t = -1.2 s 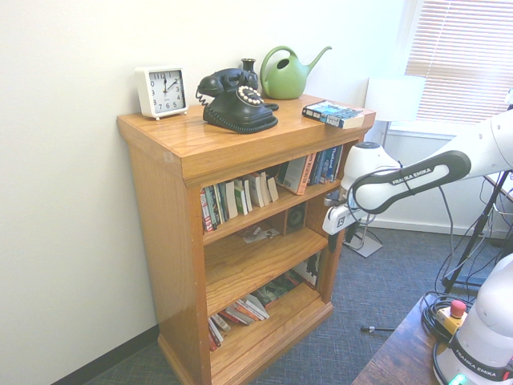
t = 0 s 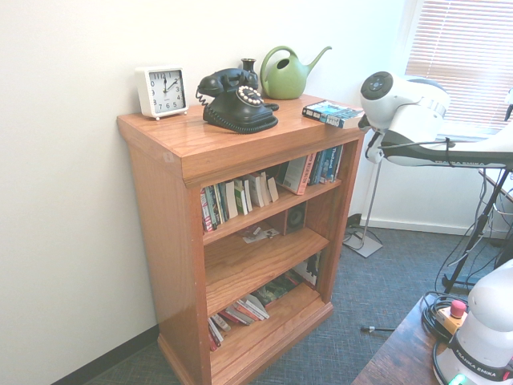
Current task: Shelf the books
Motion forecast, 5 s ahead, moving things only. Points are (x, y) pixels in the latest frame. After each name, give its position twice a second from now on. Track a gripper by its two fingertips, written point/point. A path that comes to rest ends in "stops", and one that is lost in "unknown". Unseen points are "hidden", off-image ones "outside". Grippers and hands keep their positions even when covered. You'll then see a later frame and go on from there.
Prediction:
blue paperback book: (333, 114) hidden hidden (333, 114) (333, 114) (333, 114) (332, 113) (331, 111) hidden (346, 110) (347, 155)
robot gripper: (361, 127)/(369, 147) (350, 110)/(353, 133) (339, 104)/(339, 128) (329, 106)/(329, 130) (325, 105)/(325, 130) (326, 105)/(326, 128) (325, 107)/(325, 124) (323, 110)/(323, 120) (326, 99)/(327, 108) (341, 102)/(337, 109) (352, 152)/(345, 158)

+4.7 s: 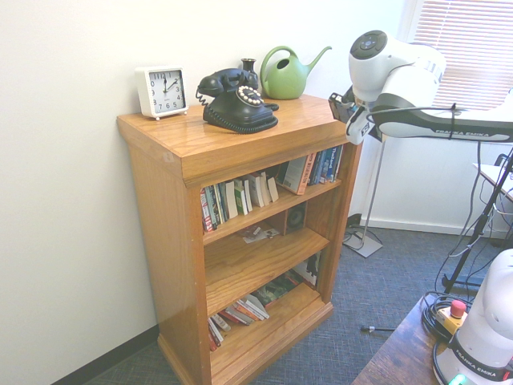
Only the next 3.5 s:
blue paperback book: (346, 110) (348, 184) (331, 199) (310, 195) (295, 187) (286, 180) (278, 177) (278, 178)
robot gripper: (350, 107)/(343, 113) (354, 182)/(346, 188) (338, 197)/(330, 202) (317, 192)/(309, 198) (301, 184)/(293, 190) (291, 178)/(283, 184) (284, 176)/(276, 181) (289, 174)/(271, 184)

